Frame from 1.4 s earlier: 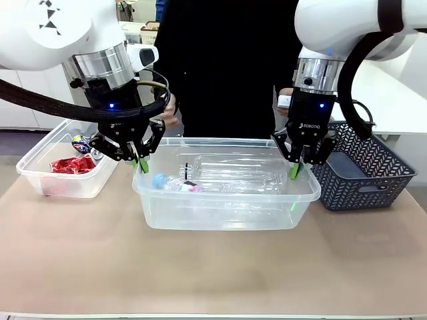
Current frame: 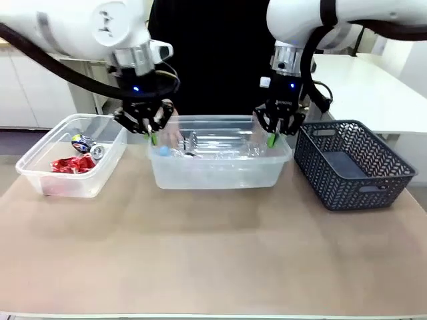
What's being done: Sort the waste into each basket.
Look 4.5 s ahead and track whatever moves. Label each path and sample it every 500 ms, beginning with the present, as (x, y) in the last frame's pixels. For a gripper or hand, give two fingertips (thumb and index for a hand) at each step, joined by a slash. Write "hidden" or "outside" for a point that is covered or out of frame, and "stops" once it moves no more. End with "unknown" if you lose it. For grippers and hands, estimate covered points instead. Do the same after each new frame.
clear plastic bin: (218, 153) (218, 152) (217, 153) (217, 152) (217, 152) (215, 151) (213, 151) (196, 152) (175, 154) (157, 156)
plastic bottle with blue cap: (211, 155) (209, 154) (209, 155) (210, 154) (212, 154) (211, 153) (210, 153) (197, 154) (181, 155) (169, 156)
clear plastic bottle: (222, 143) (221, 141) (220, 142) (222, 142) (224, 142) (223, 141) (221, 141) (198, 145) (171, 150) (148, 155)
hand on the left: (172, 117)/(182, 140) (171, 117)/(179, 142) (171, 118)/(179, 143) (174, 118)/(181, 141) (176, 119)/(183, 140) (175, 118)/(182, 139) (174, 118)/(182, 138) (174, 117)/(179, 136) (176, 116)/(174, 132) (177, 115)/(171, 130)
hand on the right: (256, 117)/(248, 142) (254, 118)/(244, 146) (254, 119)/(244, 147) (254, 118)/(248, 144) (255, 118)/(253, 141) (253, 117)/(252, 140) (252, 117)/(251, 139) (238, 123)/(236, 144) (221, 132)/(218, 149) (207, 139)/(204, 154)
robot's left gripper: (155, 144)/(152, 144) (153, 141)/(150, 142) (153, 142)/(150, 143) (169, 135)/(139, 138) (165, 108)/(132, 115) (169, 111)/(136, 125) (170, 105)/(135, 119) (173, 88)/(138, 105) (81, 11)/(85, 67) (66, 17)/(75, 72)
robot's right gripper: (273, 148)/(271, 148) (272, 150)/(271, 150) (273, 149)/(271, 149) (291, 141)/(266, 136) (298, 122)/(276, 108) (289, 133)/(268, 116) (289, 129)/(268, 112) (307, 121)/(294, 93) (409, 85)/outside (405, 81)/outside

